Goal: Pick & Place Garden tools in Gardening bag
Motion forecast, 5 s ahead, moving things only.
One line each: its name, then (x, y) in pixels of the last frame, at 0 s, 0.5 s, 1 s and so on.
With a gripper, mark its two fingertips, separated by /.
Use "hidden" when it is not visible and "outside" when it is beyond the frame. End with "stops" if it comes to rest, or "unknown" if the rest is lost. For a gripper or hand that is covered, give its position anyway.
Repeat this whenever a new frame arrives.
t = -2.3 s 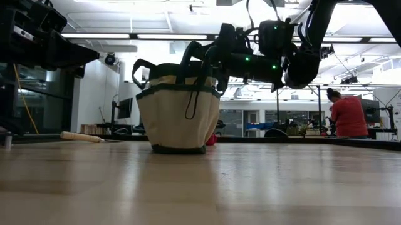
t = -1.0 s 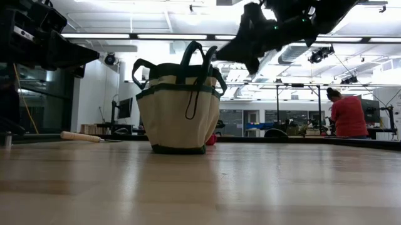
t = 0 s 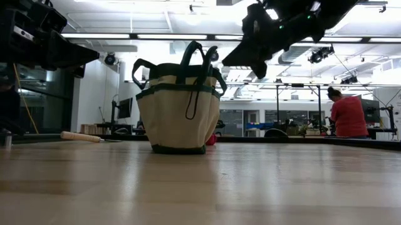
robot's left gripper: (97, 57)/(97, 57) (97, 57)/(97, 57) (97, 57)/(97, 57) (106, 42)/(106, 42) (107, 39)/(107, 39) (98, 65)/(104, 63) (85, 100)/(95, 99) (80, 119)/(89, 119) (81, 130)/(88, 131) (70, 131)/(77, 132) (67, 130)/(74, 132)
robot's right gripper: (222, 63)/(222, 63) (247, 48)/(247, 49) (250, 46)/(250, 47) (250, 46)/(250, 46) (250, 46)/(250, 46) (253, 52)/(253, 52) (256, 53)/(256, 53) (260, 59)/(260, 59) (261, 59)/(261, 59) stops

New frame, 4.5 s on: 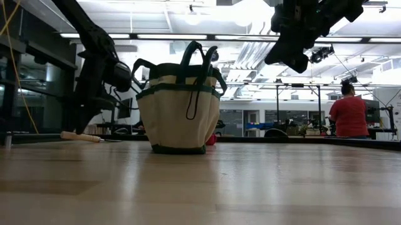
wooden-handled garden trowel: (90, 137) (90, 137) (90, 137) (90, 137) (93, 128) (97, 116) (101, 105) (139, 72) (177, 39) (215, 6) (221, 2)
robot's left gripper: (70, 131)/(77, 132) (67, 130)/(74, 132) (64, 134)/(70, 136) (58, 136)/(64, 138) (61, 140)/(67, 141) (64, 140)/(66, 141) (78, 103)/(79, 102) (131, 54)/(133, 53) (179, 36)/(181, 32) (197, 9)/(199, 3) outside
robot's right gripper: (263, 62)/(263, 62) (263, 62)/(263, 62) (263, 62)/(263, 62) (263, 62)/(263, 62) (263, 62)/(263, 62) (263, 62)/(263, 62) (260, 52)/(260, 52) outside/(239, 3) (219, 11)/(218, 3) (213, 16)/(213, 4) (213, 9)/outside

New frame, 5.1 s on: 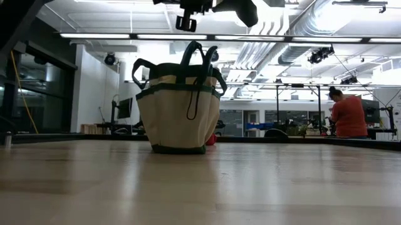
wooden-handled garden trowel: (222, 1) (225, 2) (227, 4) (229, 9) (232, 17) (246, 18) (260, 20) (241, 22) (223, 38) (214, 51) (214, 53)
robot's left gripper: outside outside outside (209, 5)/outside (190, 18)/(194, 4) (171, 13)/(174, 3) (162, 5)/outside (162, 19)/(165, 7) (148, 24)/(150, 10) (145, 22)/(147, 7) (145, 22)/(147, 8)
robot's right gripper: (213, 9)/outside (214, 1)/outside (214, 2)/outside (214, 5)/(214, 1) (215, 14)/(216, 12) outside (245, 3)/(243, 7) outside (215, 14)/(213, 17) (205, 30)/(204, 33) (206, 34)/(205, 37)

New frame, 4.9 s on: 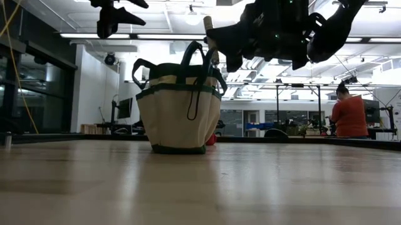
wooden-handled garden trowel: (214, 53) (213, 55) (213, 60) (212, 61) (216, 80) (219, 84) stops
robot's right gripper: (206, 33)/(205, 37) (205, 36)/(204, 39) (204, 40)/(203, 44) (202, 42)/(201, 47) (203, 39)/(201, 49) (210, 25)/(209, 38) (225, 19)/(224, 27) (225, 47)/(225, 47) (229, 39)/(229, 39) (288, 52)/(288, 52) (370, 76)/(377, 81)

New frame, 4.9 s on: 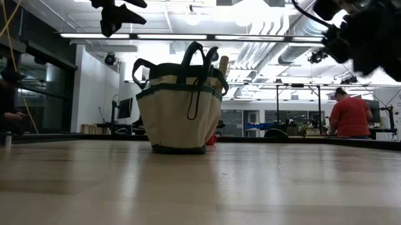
wooden-handled hand rake: hidden hidden hidden hidden hidden (322, 55) (274, 19) (241, 5) (211, 7) (196, 8) (193, 10)
robot's left gripper: (145, 20)/(146, 6) (141, 23)/(141, 9) (139, 23)/(138, 9) (139, 23)/(138, 9) (139, 23)/(138, 9) (145, 15)/(144, 0) outside outside outside outside outside
robot's right gripper: (357, 72)/(361, 76) outside outside outside outside (330, 43)/(332, 50) outside outside outside outside outside

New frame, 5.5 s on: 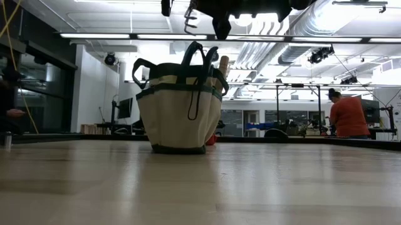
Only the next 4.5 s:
wooden-handled hand rake: (192, 11) (178, 16) (164, 20) (154, 29) (149, 42) (151, 48) (153, 48) (157, 55) (155, 63) (158, 63)
robot's left gripper: outside outside outside (171, 11)/(172, 7) (171, 19)/(173, 17) (172, 22)/(173, 20) (174, 23)/(175, 20) (177, 29)/(179, 26) (177, 36)/(178, 34) (179, 37)/(180, 34)
robot's right gripper: outside/(192, 3) outside/(192, 6) (197, 4)/(194, 20) (197, 9)/(195, 25) (197, 15)/(196, 30) (197, 16)/(196, 30) (197, 17)/(197, 31) (198, 18)/(197, 33) (199, 22)/(199, 36) (200, 23)/(200, 37)

